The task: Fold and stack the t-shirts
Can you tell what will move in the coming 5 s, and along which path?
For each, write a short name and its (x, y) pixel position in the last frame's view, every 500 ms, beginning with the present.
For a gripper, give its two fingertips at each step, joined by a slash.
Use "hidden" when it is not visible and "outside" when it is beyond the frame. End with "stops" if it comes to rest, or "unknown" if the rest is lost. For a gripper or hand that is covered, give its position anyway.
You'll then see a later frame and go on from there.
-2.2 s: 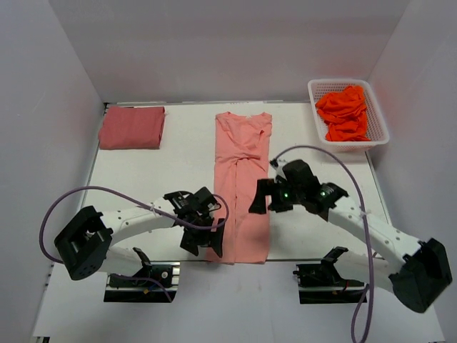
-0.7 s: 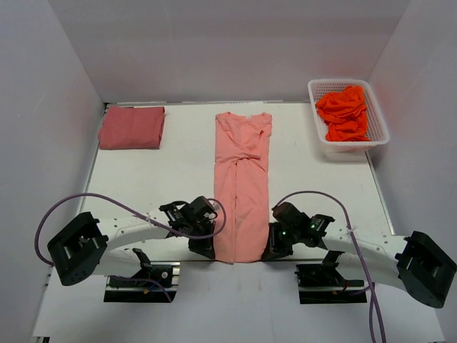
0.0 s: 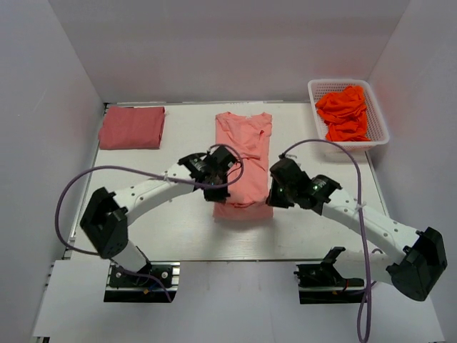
salmon pink t-shirt: (243, 166) (243, 162) (243, 158) (243, 156) (243, 155) (243, 155) (243, 156) (242, 165) (241, 164) (243, 155) (243, 150)
robot's left gripper: (224, 201)/(224, 201) (222, 173)/(222, 173) (220, 162)/(220, 162) (215, 150)/(230, 148) (197, 146)/(217, 142) (214, 196)/(230, 194) (223, 195)/(223, 195) (215, 203)/(215, 203) (219, 189)/(219, 189) (222, 153)/(222, 153) (223, 141)/(223, 141)
robot's right gripper: (268, 201)/(268, 201) (270, 171)/(270, 171) (267, 159)/(267, 159) (259, 148)/(266, 149) (261, 149)/(278, 155) (264, 188)/(277, 193) (269, 194)/(269, 194) (275, 200)/(275, 200) (274, 184)/(274, 184) (274, 142)/(274, 142) (274, 131)/(274, 131)

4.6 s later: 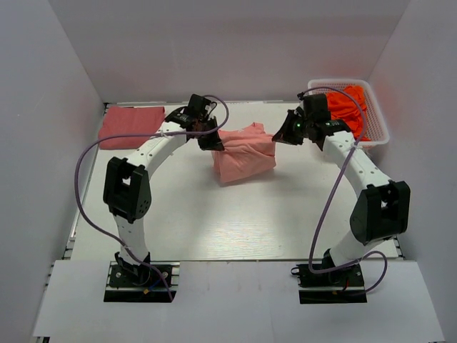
salmon pink t-shirt: (244, 154) (242, 148) (241, 144) (241, 146) (241, 146) (241, 146) (241, 151) (238, 170) (236, 189) (235, 197) (236, 197)
robot's left gripper: (223, 149)/(223, 149) (221, 134)/(221, 134) (215, 131)/(220, 129) (206, 132)/(221, 124) (222, 129)/(222, 129) (220, 131)/(220, 131) (216, 139)/(216, 139) (214, 152)/(214, 152) (199, 162)/(202, 161) (217, 157)/(224, 153) (218, 171)/(220, 170)
robot's right gripper: (274, 139)/(274, 139) (271, 126)/(271, 126) (263, 116)/(264, 117) (254, 114)/(268, 119) (245, 132)/(257, 136) (245, 140)/(256, 145) (246, 147)/(256, 152) (241, 170)/(253, 173) (241, 190)/(254, 190) (238, 170)/(251, 172) (247, 165)/(257, 171)

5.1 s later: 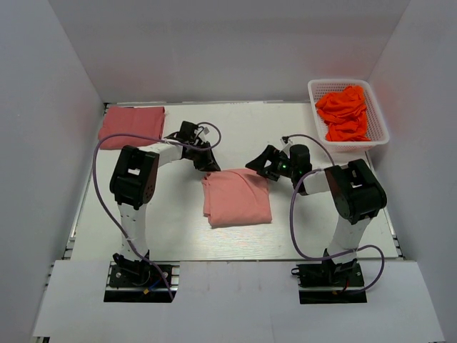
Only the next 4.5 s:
salmon pink t-shirt: (237, 197) (237, 197) (237, 197) (239, 194) (232, 175) (203, 142) (174, 123) (152, 108) (138, 112) (134, 121)
robot's left gripper: (217, 171)/(219, 170) (202, 153)/(220, 148) (205, 198)/(224, 194) (222, 195)/(222, 195) (218, 165)/(219, 165) (196, 124)/(197, 124) (163, 112)/(164, 112) (138, 96)/(140, 96) (126, 110)/(127, 111) (102, 107)/(124, 108)
robot's right gripper: (247, 165)/(258, 171) (252, 146)/(266, 148) (272, 160)/(289, 160) (275, 167)/(293, 167) (278, 168)/(296, 169) (278, 168)/(296, 169) (274, 167)/(292, 169) (265, 162)/(282, 165) (262, 155)/(278, 157) (260, 156)/(277, 159)

